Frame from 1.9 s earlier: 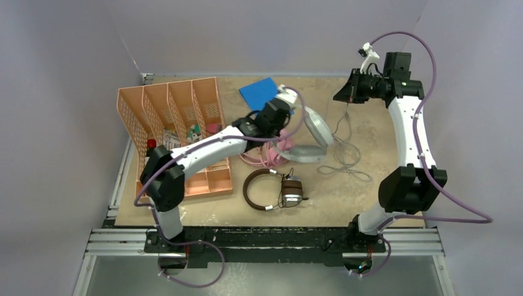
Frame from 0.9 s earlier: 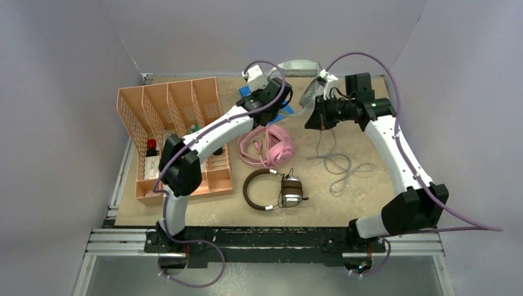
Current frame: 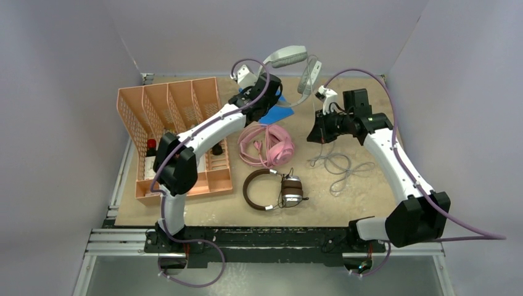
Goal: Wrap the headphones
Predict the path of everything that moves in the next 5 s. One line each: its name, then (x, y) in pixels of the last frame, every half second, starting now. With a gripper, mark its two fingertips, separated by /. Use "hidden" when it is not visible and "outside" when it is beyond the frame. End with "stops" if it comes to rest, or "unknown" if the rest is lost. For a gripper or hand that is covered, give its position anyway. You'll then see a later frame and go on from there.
white headphones with grey cable: (293, 75) (294, 72) (296, 68) (298, 68) (299, 69) (308, 76) (317, 90) (323, 104) (305, 127) (294, 138) (302, 116)
robot's left gripper: (270, 98)/(272, 96) (279, 89)/(281, 87) (279, 87)/(281, 85) (275, 92)/(277, 90) (283, 86)/(285, 84) (296, 92)/(297, 91) (307, 103)/(309, 102) (309, 119)/(310, 118) (285, 116)/(287, 116) (265, 118)/(267, 120) (264, 102)/(266, 103)
robot's right gripper: (307, 139)/(307, 139) (297, 145)/(297, 145) (288, 137)/(288, 137) (299, 151)/(299, 151) (309, 129)/(309, 129) (307, 116)/(308, 116) (300, 104)/(306, 103) (295, 100)/(303, 99) (330, 90)/(330, 90) (330, 76)/(330, 76) (330, 81)/(330, 81)

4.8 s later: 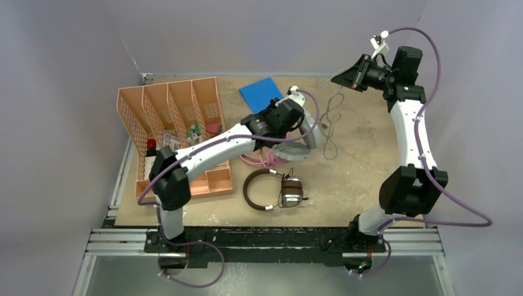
white headphones with grey cable: (294, 137) (310, 101) (323, 88) (329, 73) (331, 65) (332, 65) (333, 65) (332, 62) (281, 31) (238, 9) (280, 23)
robot's left gripper: (262, 114)/(264, 115) (269, 90)/(271, 90) (288, 86)/(291, 86) (296, 75)/(298, 75) (297, 71)/(300, 71) (299, 72)/(302, 72) (300, 72)/(302, 72) (299, 70)/(302, 69) (249, 33)/(252, 32) (168, 5)/(171, 3) (259, 22)/(262, 21)
robot's right gripper: (333, 78)/(333, 78) (317, 103)/(317, 103) (316, 120)/(316, 119) (312, 125)/(320, 122) (317, 127)/(328, 129) (311, 137)/(318, 137) (306, 142)/(311, 141) (310, 133)/(310, 133) (376, 150)/(376, 150) (397, 176)/(397, 176) (392, 153)/(398, 161)

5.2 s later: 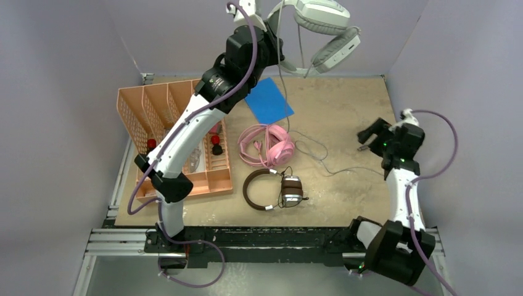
white headphones with grey cable: (315, 34) (317, 34) (316, 31) (307, 30) (298, 46) (288, 46) (282, 45) (280, 48) (272, 85) (269, 105) (267, 110)
robot's left gripper: (277, 40)/(280, 40) (282, 41)/(284, 40) (280, 38)/(283, 38) (270, 39)/(273, 38) (258, 54)/(261, 53) (241, 60)/(243, 59) (253, 55)/(255, 54) (249, 57)/(252, 56) (239, 93)/(241, 93) (236, 106)/(239, 107) (237, 115)/(239, 116)
robot's right gripper: (359, 134)/(374, 143) (303, 141)/(314, 129) (282, 141)/(289, 129) (313, 137)/(313, 137) (359, 144)/(359, 144) (372, 145)/(372, 145) (319, 152)/(319, 152) (348, 150)/(348, 150) (356, 118)/(356, 118) (380, 84)/(380, 84) (375, 60)/(375, 60)

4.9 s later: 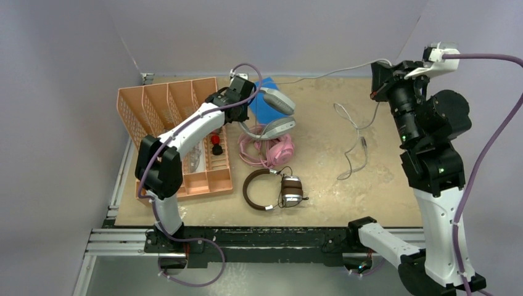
white headphones with grey cable: (267, 113) (268, 87) (268, 61) (268, 35) (268, 13) (273, 30) (305, 112) (325, 170) (314, 152) (321, 131) (324, 110)
robot's left gripper: (238, 117)/(240, 117) (247, 77)/(250, 76) (244, 65)/(246, 64) (239, 51)/(241, 50) (246, 16)/(248, 14) (255, 37)/(257, 36) (287, 100)/(289, 101) (305, 142)/(307, 144) (280, 127)/(282, 128) (284, 117)/(286, 118) (294, 107)/(296, 108)
robot's right gripper: (376, 61)/(376, 61) (373, 87)/(373, 87) (315, 141)/(315, 141) (310, 166)/(310, 166) (308, 158)/(308, 158) (324, 148)/(324, 148) (337, 124)/(337, 124) (348, 109)/(348, 109) (354, 106)/(354, 106) (347, 102)/(347, 102) (322, 114)/(322, 114)

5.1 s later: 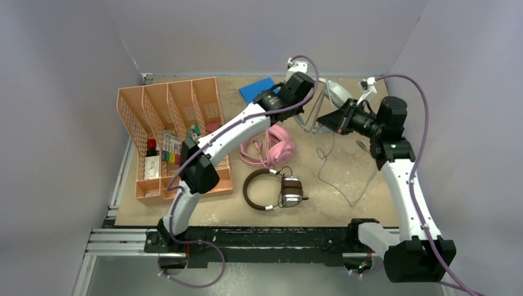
white headphones with grey cable: (324, 105) (334, 70) (336, 67) (337, 64) (333, 55) (327, 46) (321, 115) (307, 167) (306, 171) (310, 158) (311, 126)
robot's left gripper: (293, 103)/(295, 103) (300, 74)/(303, 74) (305, 72)/(307, 72) (304, 70)/(306, 69) (303, 70)/(306, 69) (297, 51)/(299, 50) (295, 103)/(298, 104) (275, 145)/(278, 147) (271, 147)/(274, 149) (273, 140)/(276, 142) (274, 110)/(276, 111)
robot's right gripper: (318, 119)/(318, 119) (316, 120)/(317, 120) (311, 118)/(320, 117) (306, 129)/(317, 129) (303, 125)/(303, 125) (332, 143)/(332, 143) (345, 129)/(345, 129) (355, 117)/(355, 117) (363, 103)/(363, 103) (365, 90)/(366, 90) (353, 77)/(353, 77)

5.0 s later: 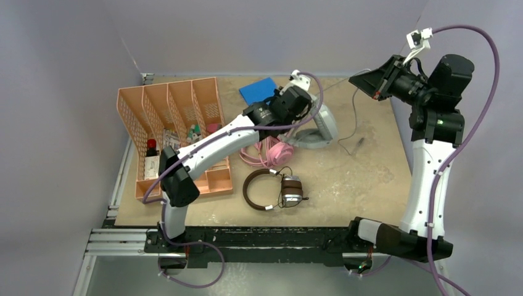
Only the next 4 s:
white headphones with grey cable: (311, 123) (315, 94) (311, 80) (312, 67) (313, 54) (312, 53) (307, 84) (302, 121) (303, 138)
robot's left gripper: (273, 108)/(276, 109) (277, 85)/(280, 86) (273, 81)/(276, 81) (281, 71)/(284, 70) (287, 63)/(290, 62) (286, 61)/(289, 60) (280, 111)/(282, 113) (275, 126)/(277, 129) (272, 118)/(274, 119)
robot's right gripper: (352, 77)/(352, 77) (332, 84)/(332, 84) (288, 117)/(288, 117) (294, 120)/(295, 120) (291, 119)/(293, 119) (295, 120)/(297, 119) (317, 111)/(317, 111) (328, 108)/(328, 108) (332, 103)/(332, 103)

